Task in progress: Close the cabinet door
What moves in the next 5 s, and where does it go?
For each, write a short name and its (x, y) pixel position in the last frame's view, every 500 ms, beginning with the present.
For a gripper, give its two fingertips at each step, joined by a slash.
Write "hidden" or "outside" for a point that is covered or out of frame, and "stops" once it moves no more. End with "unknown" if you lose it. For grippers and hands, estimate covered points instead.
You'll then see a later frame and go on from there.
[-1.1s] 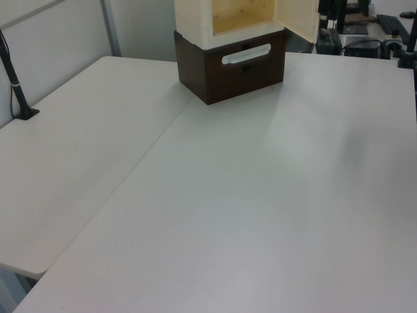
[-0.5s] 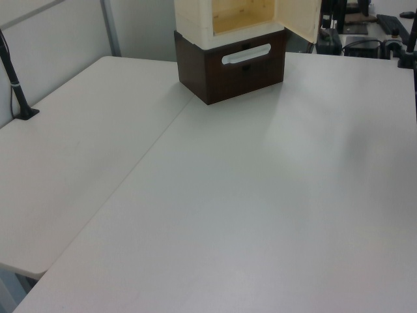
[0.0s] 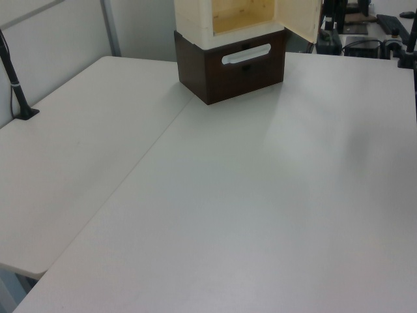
cream cabinet door: (298, 14) (298, 14) (298, 14) (298, 14) (296, 15) (288, 16) (274, 17) (259, 16) (252, 15) (249, 14) (248, 14)
gripper: (339, 20)/(330, 28) (339, 26)/(332, 32) (346, 32)/(345, 34) (343, 27)/(344, 28) (319, 12)/(320, 13) (301, 14)/(302, 14) (276, 12)/(276, 13) (248, 21)/(248, 21) (233, 16)/(232, 17) (225, 12)/(224, 13) (223, 11)/(222, 12)

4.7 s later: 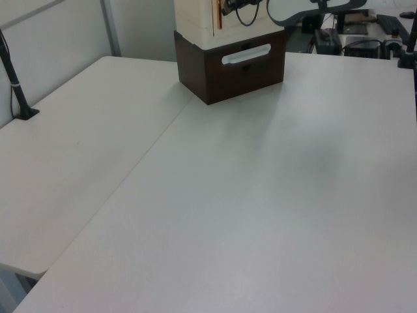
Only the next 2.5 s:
gripper: (223, 11)/(222, 11) (224, 12)/(222, 12) (221, 17)/(220, 17) (221, 19)/(220, 19) (225, 21)/(224, 21) (270, 43)/(269, 44)

